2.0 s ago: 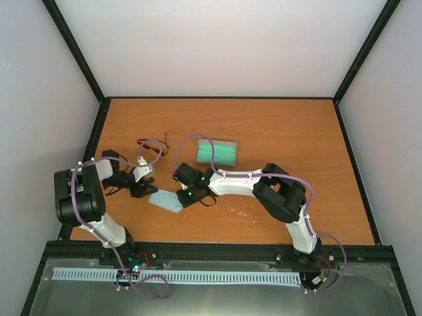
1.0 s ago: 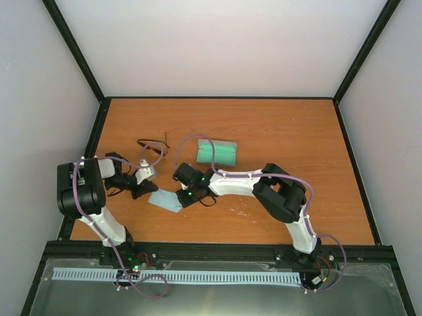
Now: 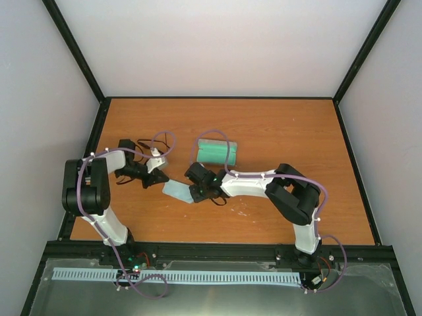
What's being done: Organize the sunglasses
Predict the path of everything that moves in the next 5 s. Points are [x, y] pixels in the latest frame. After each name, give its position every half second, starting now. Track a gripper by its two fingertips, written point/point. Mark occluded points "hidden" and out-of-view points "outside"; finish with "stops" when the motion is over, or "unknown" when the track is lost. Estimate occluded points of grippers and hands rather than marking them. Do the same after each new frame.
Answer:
light blue cleaning cloth: [179, 191] [189, 180] [201, 175] [204, 169] [207, 161] [211, 160] [212, 160] [214, 160] [216, 158] stops
robot's left gripper: [167, 179]/[167, 179] [178, 168]/[178, 168] [190, 165]/[190, 165] [191, 159]/[191, 159] [194, 152]/[194, 152] [200, 151]/[200, 151] [203, 153]/[203, 153] stops
robot's right gripper: [198, 191]/[198, 191] [207, 179]/[207, 179] [219, 171]/[219, 171] [222, 166]/[223, 166] [224, 160]/[225, 160] [228, 157]/[229, 157] [231, 157]/[231, 157] [231, 154]/[231, 153] [231, 151]/[232, 151] stops

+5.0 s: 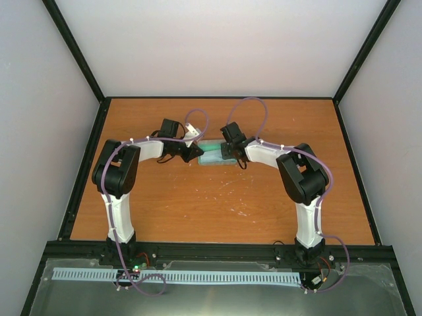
dark sunglasses: hidden hidden hidden [154, 145] [154, 145] [154, 145] [154, 146] [158, 149] [163, 153] stops
robot's left gripper: [202, 152]/[203, 153] [201, 151]/[205, 154] [200, 153]/[205, 159] [197, 148]/[204, 157] [152, 126]/[163, 134] [121, 129]/[126, 131] [129, 135]/[134, 137] [143, 147]/[146, 149] [148, 155]/[151, 157] [154, 157]/[157, 159] [157, 160]/[160, 161]
robot's right gripper: [230, 149]/[231, 149] [228, 149]/[231, 149] [227, 151]/[235, 150] [228, 145]/[241, 144] [203, 136]/[216, 132] [177, 151]/[179, 150] [170, 159]/[172, 158] [170, 164]/[174, 162] [170, 162]/[179, 160] [169, 162]/[177, 161] [164, 155]/[172, 156]

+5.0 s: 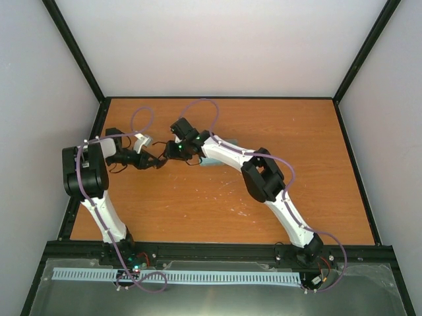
light blue cleaning cloth: [218, 157] [218, 157] [218, 157] [218, 157] [219, 157] [220, 157] [221, 156] [221, 156] [224, 156] stops
dark sunglasses: [164, 155] [165, 154] [167, 154] [174, 154] [180, 155] [186, 155] [211, 143] [236, 153] [245, 160] [236, 153] [228, 153]
robot's left gripper: [157, 160]/[160, 162] [161, 158]/[163, 160] [161, 157]/[164, 159] [158, 136]/[160, 140] [168, 135]/[169, 138] [182, 146]/[183, 150] [184, 124]/[186, 126] [197, 138]/[199, 140] [205, 145]/[207, 148] [208, 155]/[210, 157] [210, 153]/[212, 156]
robot's right gripper: [164, 155]/[173, 156] [166, 157]/[174, 158] [170, 154]/[171, 155] [192, 152]/[193, 152] [178, 151]/[178, 151] [183, 154]/[183, 154] [210, 142]/[211, 141] [237, 151]/[238, 151] [246, 158]/[247, 158] [238, 153]/[238, 154] [226, 152]/[227, 152]

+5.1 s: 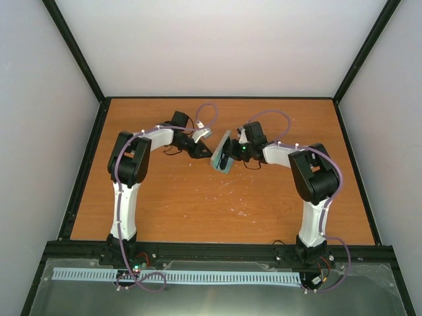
light blue cleaning cloth: [227, 155] [227, 155] [227, 156] [230, 157] [233, 157] stops
grey glasses case with green lining: [224, 153] [224, 152] [225, 153] [228, 154] [231, 155] stops
dark sunglasses: [226, 153] [225, 153] [227, 153] [229, 154] [232, 156] [235, 157] stops
robot's right gripper: [225, 152]/[225, 152] [224, 153]/[227, 155] [229, 155]/[230, 156] [229, 157]/[232, 158] [228, 156]/[237, 160] [233, 155]/[242, 158] [238, 157]/[241, 158] [235, 158]/[237, 159] [235, 158]/[240, 159] [238, 163]/[239, 163] [236, 167]/[236, 167]

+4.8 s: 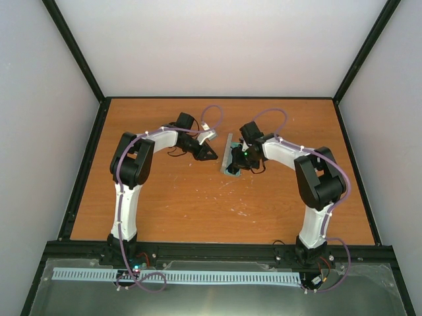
robot's right gripper: [236, 166]/[237, 166] [237, 164]/[240, 165] [235, 156]/[236, 156] [232, 155]/[234, 155] [233, 149]/[236, 149] [231, 156]/[233, 157] [234, 146]/[235, 146] [238, 163]/[239, 163] [234, 165]/[235, 166] [239, 153]/[241, 154] [246, 161]/[246, 161]

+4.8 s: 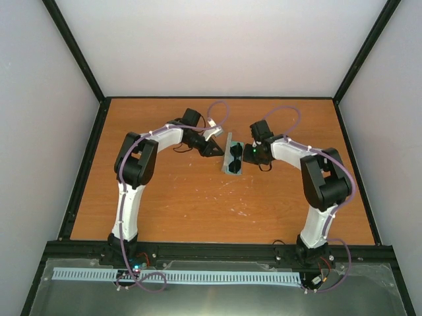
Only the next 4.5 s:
robot's left gripper: [222, 152]/[223, 154] [223, 153]/[224, 155] [226, 153]/[227, 155] [227, 153]/[228, 155] [228, 153]/[229, 155] [228, 153]/[230, 154] [234, 157]/[235, 158] [236, 165]/[236, 167] [195, 121]/[205, 135] [140, 131]/[154, 137]
robot's right gripper: [248, 159]/[248, 159] [243, 159]/[243, 159] [243, 159]/[243, 159] [243, 159]/[243, 159] [243, 159]/[243, 159] [243, 159]/[243, 159] [235, 162]/[235, 162] [235, 166]/[236, 166] [257, 143]/[268, 144] [278, 147]/[293, 150]

